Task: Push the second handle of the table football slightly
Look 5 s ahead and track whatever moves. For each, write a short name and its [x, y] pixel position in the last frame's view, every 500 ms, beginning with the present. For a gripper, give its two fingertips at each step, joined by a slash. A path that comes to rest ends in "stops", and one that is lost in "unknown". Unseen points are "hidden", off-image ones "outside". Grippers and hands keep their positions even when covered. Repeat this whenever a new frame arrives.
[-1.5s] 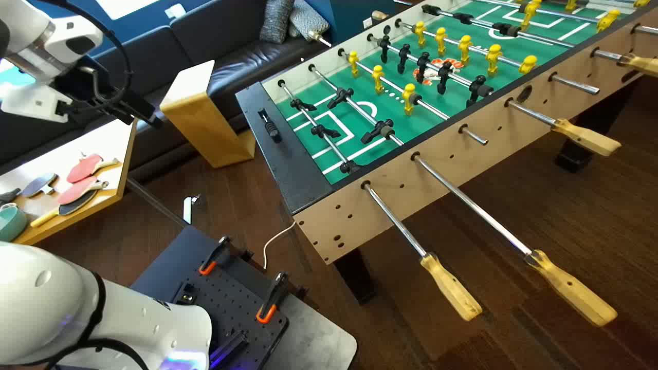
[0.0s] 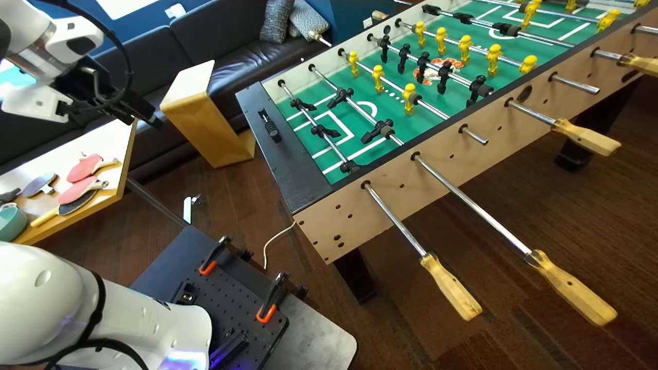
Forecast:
gripper: [160, 125]/[132, 121] [172, 115]/[147, 106] [216, 108]/[199, 88] [223, 112]/[209, 88] [235, 120]/[228, 89] [274, 139]/[279, 96] [280, 140]/[290, 94] [356, 149]/[380, 94] [465, 211]/[511, 162] [502, 254]/[558, 219] [503, 254]/[559, 220]

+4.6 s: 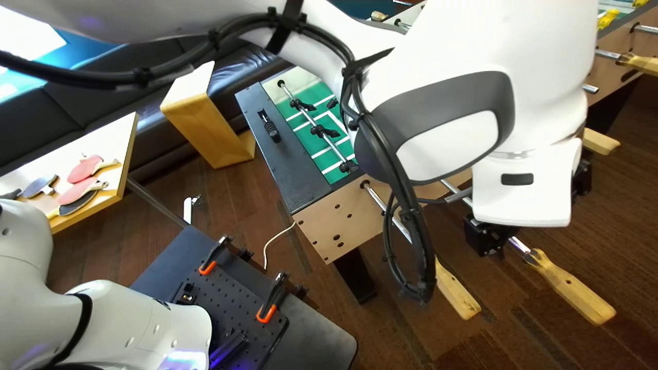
wooden foosball handle: [573, 288] [573, 288] [573, 288] [573, 288] [573, 288] [573, 288] [572, 287] [570, 286] [553, 271] [513, 237] [473, 203]
gripper: [504, 253]/[559, 218] [504, 256]/[559, 223] [534, 279]/[587, 246] [533, 292]/[579, 261] [524, 291]/[566, 261] [528, 294]/[567, 265] [535, 293]/[563, 271] [548, 283]/[563, 272] [536, 272]/[549, 260] [493, 234]/[504, 223] [461, 206]/[472, 196]

